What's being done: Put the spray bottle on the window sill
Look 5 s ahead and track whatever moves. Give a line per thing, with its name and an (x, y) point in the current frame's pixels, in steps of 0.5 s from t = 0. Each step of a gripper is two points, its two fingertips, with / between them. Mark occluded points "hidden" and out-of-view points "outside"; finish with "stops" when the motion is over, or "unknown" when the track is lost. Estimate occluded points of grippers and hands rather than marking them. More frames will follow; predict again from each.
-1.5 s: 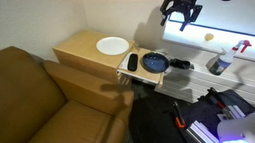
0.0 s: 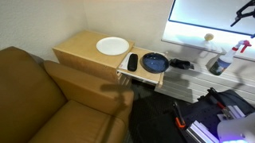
gripper: (251, 37)/(233, 27) outside outside outside outside outside/(244, 37) outside/(244, 48) (253, 44)/(238, 42) (252, 42)/(236, 40) (247, 44)/(231, 42) (243, 45)/(232, 43)

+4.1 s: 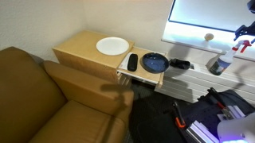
spray bottle with red trigger: (227, 59) (227, 59) (227, 59) (227, 56) (227, 51) (237, 28) (236, 20) (226, 18) (218, 19) (209, 20) (203, 20)
gripper: (251, 42)/(235, 40) (247, 44)/(231, 42) (243, 45)/(232, 43) (240, 44)/(236, 44) (243, 35)/(239, 35) outside outside outside (233, 1)/(229, 0) (224, 4)/(221, 3) (215, 3)/(212, 2)

